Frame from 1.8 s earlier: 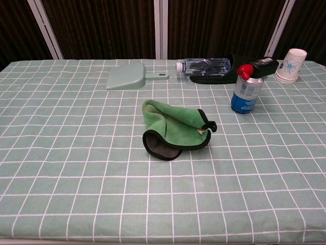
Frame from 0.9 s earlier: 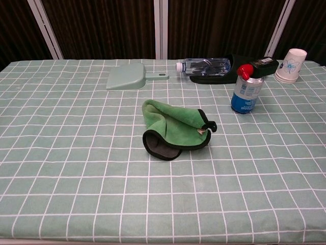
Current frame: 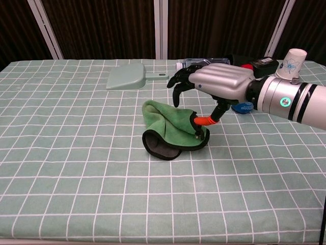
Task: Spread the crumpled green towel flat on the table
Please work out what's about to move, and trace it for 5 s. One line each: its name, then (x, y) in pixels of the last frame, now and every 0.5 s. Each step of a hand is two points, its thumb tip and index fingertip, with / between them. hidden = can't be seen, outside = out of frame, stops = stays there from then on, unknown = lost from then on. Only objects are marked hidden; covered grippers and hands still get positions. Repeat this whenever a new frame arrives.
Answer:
green towel with black trim: (173, 130) (172, 130) (167, 128) (158, 113) (149, 81) (125, 64) (108, 72) (98, 75) (102, 71) (107, 66) (110, 62)
left robot hand: outside outside outside outside (43, 83)/(52, 47) (73, 97)/(82, 69) (88, 99)/(89, 89) (82, 106)/(88, 94) (94, 105)/(95, 95) (106, 105)/(103, 97) (116, 107)/(110, 99)
right robot hand: (195, 120)/(176, 106) (194, 125)/(180, 117) (184, 115)/(176, 111) (160, 65)/(157, 61) (138, 11)/(134, 7) (108, 3)/(104, 1) (88, 14)/(82, 8) (67, 16)/(60, 10) (75, 10)/(69, 5) (85, 4)/(79, 0) (89, 0)/(83, 0)

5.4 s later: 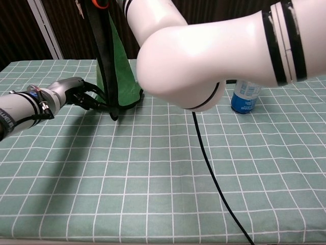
green towel with black trim: (113, 64) (118, 68) (123, 74) (124, 64) (124, 48) (118, 44) (118, 66) (119, 92) (121, 118) (125, 128) (127, 142)
left robot hand: (113, 109)/(107, 100) (110, 105)/(108, 97) (105, 100)/(107, 92) (82, 73)/(85, 65) (57, 40)/(59, 34) (45, 20)/(45, 14) (43, 53)/(41, 43) (44, 85)/(44, 76) (47, 125)/(45, 117) (45, 151)/(35, 146) (50, 173)/(58, 155)
right robot hand: (93, 0)/(88, 0) (107, 6)/(103, 3) (121, 13)/(118, 7) (142, 8)/(138, 5) (159, 0)/(155, 0) (159, 9)/(156, 5) (168, 35)/(166, 27) (175, 74)/(174, 65) (180, 120)/(179, 111) (180, 145)/(178, 135) (189, 160)/(183, 153)

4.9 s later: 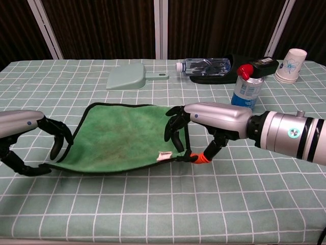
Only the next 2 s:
green towel with black trim: (127, 139) (129, 153) (130, 155) stops
left robot hand: (51, 170)/(52, 158) (45, 181)/(79, 140) (39, 157)/(66, 117) (7, 119)/(23, 79) outside
right robot hand: (187, 158)/(181, 151) (196, 170)/(191, 163) (217, 170)/(188, 115) (275, 115)/(252, 75) outside

